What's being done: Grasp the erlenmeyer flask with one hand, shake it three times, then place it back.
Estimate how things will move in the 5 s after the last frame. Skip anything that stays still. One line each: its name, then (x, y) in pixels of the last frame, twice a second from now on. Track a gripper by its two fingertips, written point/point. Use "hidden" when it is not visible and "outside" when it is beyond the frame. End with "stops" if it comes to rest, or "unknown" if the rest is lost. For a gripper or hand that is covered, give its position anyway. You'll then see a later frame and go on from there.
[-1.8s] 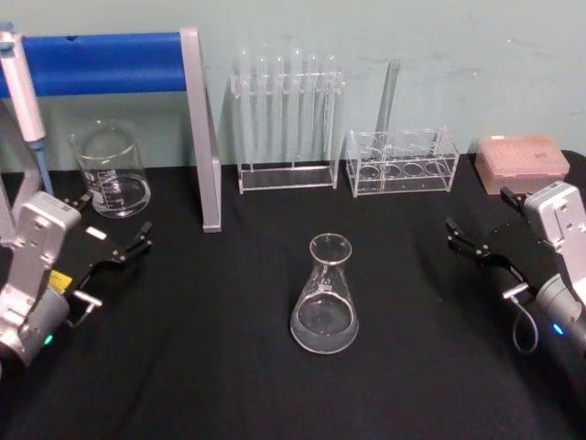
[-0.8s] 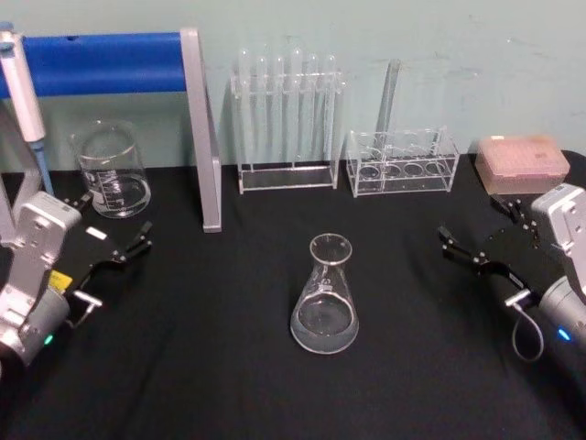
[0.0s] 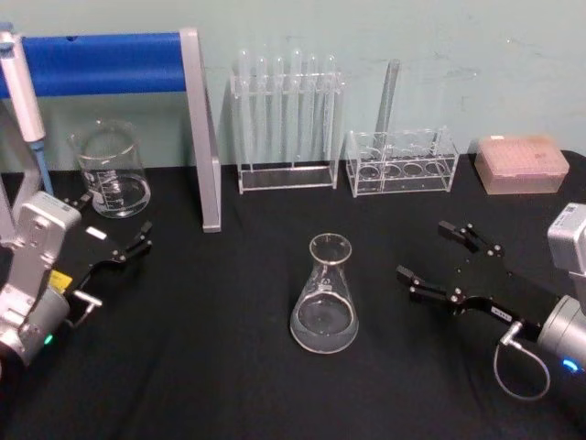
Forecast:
glass erlenmeyer flask: (325, 297) (325, 297) (325, 297) (325, 297) (325, 297) (325, 297) (325, 297) (325, 297) (325, 298) (344, 252) (365, 212)
robot's right gripper: (405, 272)/(445, 229) (373, 289)/(405, 244) (342, 292)/(368, 247) (323, 288)/(348, 244) (314, 287)/(339, 242) (314, 286)/(339, 242) (314, 286)/(339, 242) (318, 276)/(333, 249) (320, 273)/(332, 253) (331, 234)/(345, 216) (369, 176)/(390, 165)

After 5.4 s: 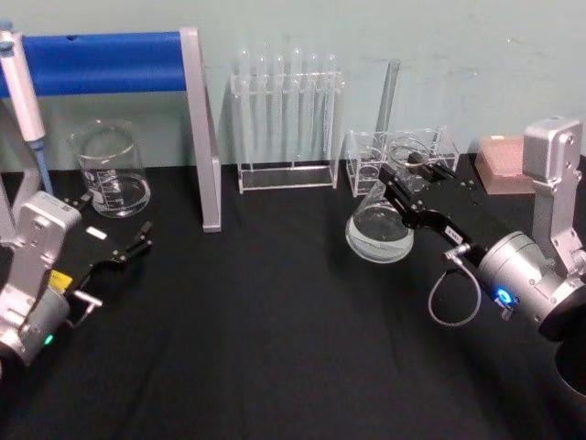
glass erlenmeyer flask: (389, 203) (331, 223) (273, 254) (349, 217) (464, 197) (439, 198) (392, 201) (345, 204) (425, 192) (447, 192) (357, 213)
robot's right gripper: (390, 172)/(414, 163) (328, 191)/(349, 177) (267, 225)/(286, 206) (343, 189)/(365, 174) (467, 165)/(494, 156) (437, 167)/(462, 157) (319, 188)/(339, 172) (311, 182)/(332, 167) (429, 160)/(454, 150) (462, 159)/(488, 151) (352, 181)/(374, 167)

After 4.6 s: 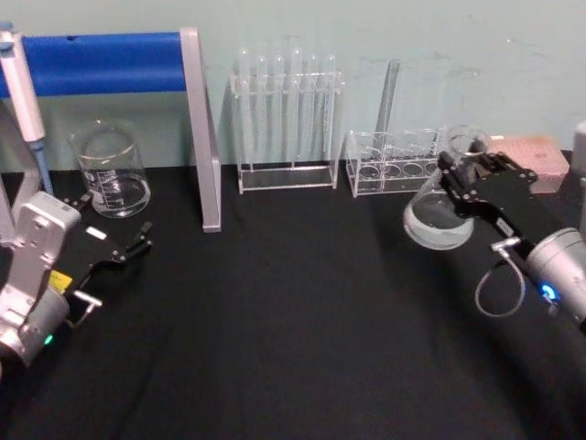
glass erlenmeyer flask: (448, 192) (335, 218) (302, 223) (393, 208) (454, 198) (395, 208) (325, 222) (316, 225) (320, 239) (319, 260) (316, 274)
robot's right gripper: (449, 160)/(475, 152) (328, 187)/(349, 173) (283, 198)/(303, 181) (398, 165)/(422, 155) (481, 166)/(507, 158) (392, 176)/(415, 164) (308, 196)/(328, 180) (313, 194)/(333, 178) (315, 211)/(333, 194) (314, 234)/(330, 216) (309, 247)/(325, 229)

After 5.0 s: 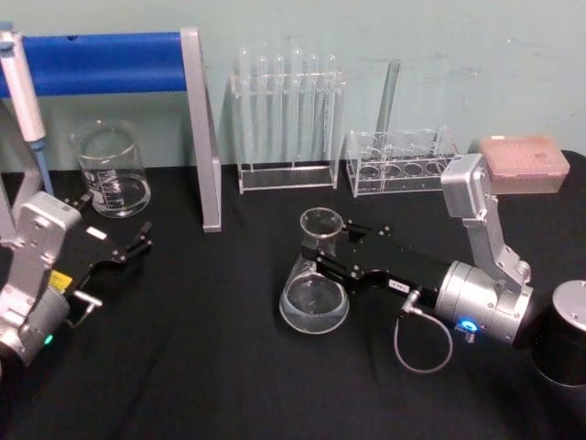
glass erlenmeyer flask: (316, 274) (310, 282) (309, 286) (309, 291) stops
robot's right gripper: (309, 247)/(325, 229) (303, 255)/(318, 237) (302, 258)/(316, 239) (301, 265)/(315, 246) (300, 268)/(314, 249) (300, 268)/(314, 249) (298, 271)/(316, 246) (293, 280)/(323, 238) (293, 280)/(323, 238) (295, 282)/(326, 239) (319, 300)/(349, 254)

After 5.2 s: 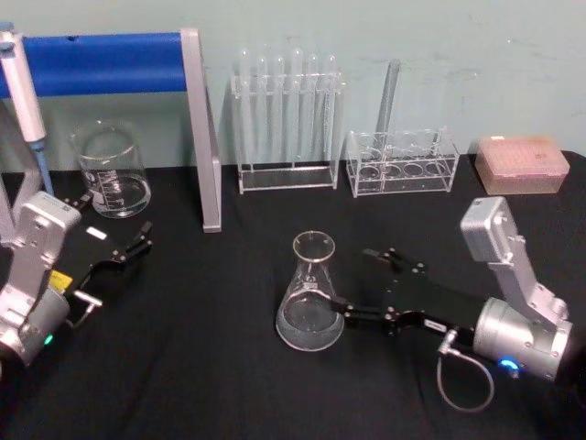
robot's right gripper: (341, 300)/(375, 257) (379, 257)/(423, 228) (382, 197)/(433, 177) (373, 208)/(422, 190) (371, 223)/(419, 205) stops

